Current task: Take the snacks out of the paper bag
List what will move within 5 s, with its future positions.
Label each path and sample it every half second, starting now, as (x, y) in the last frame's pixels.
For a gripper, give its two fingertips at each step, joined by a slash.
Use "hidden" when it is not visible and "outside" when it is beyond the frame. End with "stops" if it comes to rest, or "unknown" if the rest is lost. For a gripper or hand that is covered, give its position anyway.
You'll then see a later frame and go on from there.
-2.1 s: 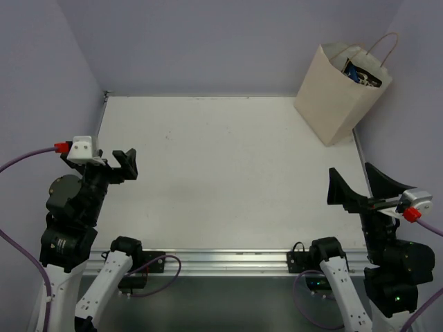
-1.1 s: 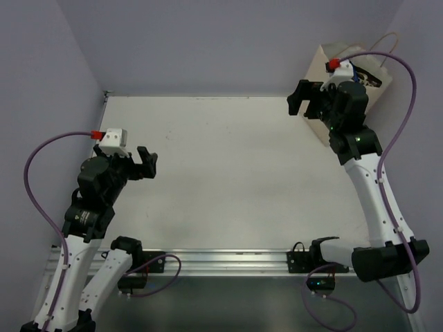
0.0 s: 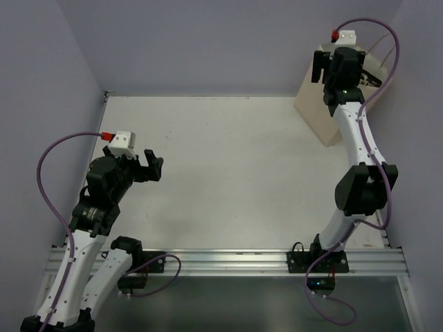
paper bag: (340, 93) (338, 94) (332, 97) (307, 118) (282, 139) (281, 140) (281, 140) (278, 140) (272, 141) (277, 149) (274, 156)
teal Fox's candy bag: hidden hidden hidden hidden hidden (271, 127) (271, 127) (268, 128) (261, 131) (264, 147) (264, 154)
blue and white snack bag: hidden (350, 78) (344, 84) hidden hidden hidden (292, 134) (289, 135) (283, 138) (290, 148) (287, 154)
dark brown Kettle chips bag: (363, 79) (361, 80) (352, 86) hidden hidden hidden (302, 133) (299, 134) (291, 135) (290, 140) (284, 141)
tan and light blue chips bag: hidden hidden hidden hidden hidden hidden (270, 138) (266, 140) (258, 144) (273, 169) (273, 177)
robot's left gripper: (136, 156)/(162, 159) (137, 156)/(162, 159) (137, 156)/(163, 159) (134, 152)/(160, 156) (130, 152)/(157, 155) (132, 152)/(159, 156) (135, 152)/(161, 156) (135, 153)/(161, 156) (149, 148)/(173, 155) (174, 132)/(195, 139) (225, 152)/(248, 160)
robot's right gripper: (322, 70)/(350, 71) (320, 73)/(336, 71) (319, 76)/(319, 76) (276, 106)/(277, 105) (239, 135)/(250, 130) (291, 117)/(315, 115) (312, 116)/(333, 117) (309, 118)/(315, 118) (305, 117)/(305, 117) (305, 109)/(305, 109) (295, 124)/(295, 124)

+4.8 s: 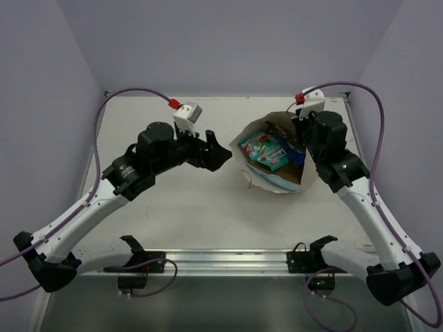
paper bag: (276, 153) (271, 162) (267, 163) stops
teal Fox's candy bag: (264, 151) (262, 160) (263, 160) (264, 160) (263, 161) (263, 162) (263, 163) (262, 163) (258, 161) (212, 137) (165, 118)
blue and white snack bag: (289, 151) (282, 158) (282, 158) (281, 158) stops
dark brown Kettle chips bag: (287, 140) (278, 142) (278, 142) (277, 142) (275, 142) (275, 142) (275, 143) (275, 143) (275, 143) (278, 142) (279, 144)
tan and light blue chips bag: (274, 174) (271, 180) (269, 180) (269, 180) (268, 181) (268, 181) (267, 182) (266, 183) (267, 182) (270, 177) (271, 177)
robot's left gripper: (210, 145)/(231, 153) (237, 152)/(262, 157) (248, 164)/(271, 171) (252, 167)/(275, 172) (249, 174)/(267, 173) (249, 167)/(263, 165) (248, 172)/(266, 168) (253, 170)/(261, 168) (254, 164)/(254, 164) (208, 143)/(208, 143) (157, 112)/(157, 112)
robot's right gripper: (299, 118)/(299, 118) (289, 127)/(289, 127) (287, 128)/(287, 128) (286, 128)/(286, 128) (284, 128)/(284, 128) (284, 129)/(284, 129) (283, 130)/(283, 130) (282, 131)/(282, 131) (283, 131)/(283, 131) (289, 130)/(289, 130) (289, 132)/(289, 132)

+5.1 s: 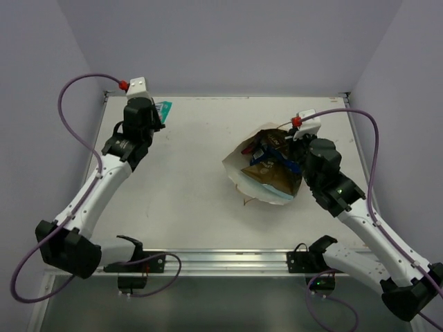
teal Fox's candy bag: (154, 114) (151, 130) (150, 135) stops
blue and white snack bag: (279, 157) (279, 160) (280, 160) (279, 160) (279, 161) (279, 162) (275, 162) (254, 155) (182, 122) (197, 127) (200, 145)
robot's left gripper: (154, 114)/(154, 114) (156, 128)/(159, 128) (173, 129)/(195, 124) (237, 167)/(256, 166) (265, 159)/(281, 158) (268, 159)/(283, 158) (275, 156)/(278, 156) (255, 149)/(255, 149) (178, 120)/(178, 120) (195, 117)/(195, 117) (172, 151)/(190, 143)

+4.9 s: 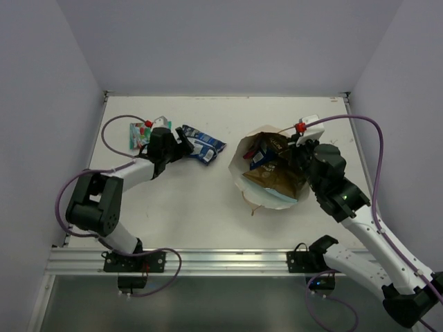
paper bag: (270, 167) (270, 168) (271, 170) (272, 173) (273, 177) (272, 176) (272, 175) (274, 169) (277, 162) stops
blue and red Burts chips bag: (260, 156) (261, 156) hidden hidden hidden hidden hidden (262, 149) (236, 143) (182, 141) (174, 184)
dark brown Kettle chips bag: (282, 151) (282, 151) (282, 153) (283, 155) (282, 156) (282, 155) (281, 154) (286, 153) (292, 152) stops
tan and light blue chips bag: (274, 181) (275, 183) (276, 185) (275, 188) (273, 191) (271, 189) (269, 187) (269, 182) (269, 174) stops
robot's left gripper: (175, 153)/(192, 146) (217, 145)/(237, 148) (257, 162)/(274, 175) (254, 151)/(267, 161) (259, 156)/(271, 167) (262, 151)/(275, 162) (271, 152)/(271, 153) (264, 149)/(264, 149) (224, 131)/(224, 131) (172, 132)/(172, 132) (164, 172)/(164, 172)
robot's right gripper: (289, 139)/(289, 139) (289, 139)/(289, 139) (287, 141)/(287, 141) (287, 143)/(287, 143) (286, 145)/(286, 145) (284, 146)/(284, 146) (283, 147)/(283, 147) (288, 143)/(288, 143) (294, 140)/(294, 140) stops

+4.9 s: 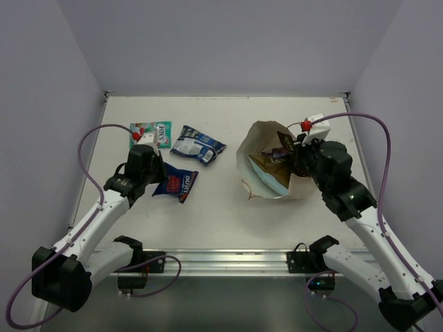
paper bag: (276, 163) (276, 163) (273, 172) (273, 174) (273, 175) (273, 174) (275, 168) stops
blue and red Burts chips bag: (175, 183) (165, 190) stops
dark brown Kettle chips bag: (293, 153) (290, 154) (284, 161) (284, 161) (281, 163) (274, 163) (234, 153) (179, 132) (171, 123) (195, 107) (219, 110)
tan and light blue chips bag: (270, 173) (268, 175) (265, 185) (266, 186) (265, 187) (264, 187) (268, 178) (270, 169) (271, 170) (270, 176) (270, 175)
small purple snack packet: (276, 156) (274, 157) (268, 162) hidden hidden hidden (277, 155) (278, 153) (277, 154) stops
robot's left gripper: (167, 170)/(167, 170) (146, 162)/(167, 157) (222, 162)/(241, 162) (265, 161)/(285, 159) (281, 160)/(283, 160) (268, 157)/(268, 157) (210, 133)/(210, 133) (165, 109)/(165, 109) (178, 101)/(178, 101) (186, 77)/(186, 77) (215, 94)/(215, 94)
robot's right gripper: (294, 141)/(294, 141) (290, 143)/(290, 143) (286, 144)/(286, 144) (286, 145)/(286, 145) (286, 146)/(286, 146) (292, 140)/(292, 140) (299, 138)/(299, 138) (299, 139)/(299, 139) (299, 140)/(299, 140) (295, 142)/(295, 142) (294, 143)/(294, 143)

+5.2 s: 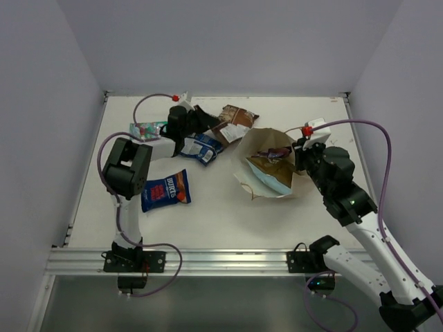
paper bag: (273, 165) (272, 165) (273, 167) (273, 174) (273, 175) (272, 176) (273, 175) (277, 173) (276, 173) (274, 176) (274, 178)
dark brown Kettle chips bag: (233, 126) (231, 135) stops
tan and light blue chips bag: (271, 175) (270, 175) (271, 178) (273, 187) (275, 189) (274, 189) (272, 185) (246, 162) (178, 115) (120, 138) (100, 165)
small purple snack packet: (273, 156) (273, 156) (274, 156) (272, 161) (271, 162) (270, 163) (271, 163) (274, 166) (272, 167) stops
robot's left gripper: (216, 121)/(218, 120) (201, 109)/(220, 106) (250, 152)/(271, 166) (254, 162)/(257, 187) (265, 181)/(260, 205) (265, 190)/(263, 196) (262, 186)/(262, 186) (241, 152)/(241, 152) (168, 100)/(168, 100) (104, 137)/(104, 137) (114, 158)/(135, 159)
robot's right gripper: (294, 143)/(294, 143) (293, 143)/(293, 143) (291, 144)/(291, 144) (288, 148)/(288, 148) (286, 149)/(286, 149) (285, 151)/(285, 151) (289, 148)/(289, 148) (297, 143)/(297, 143) (297, 143)/(297, 143) (295, 146)/(295, 146) (294, 147)/(294, 147)

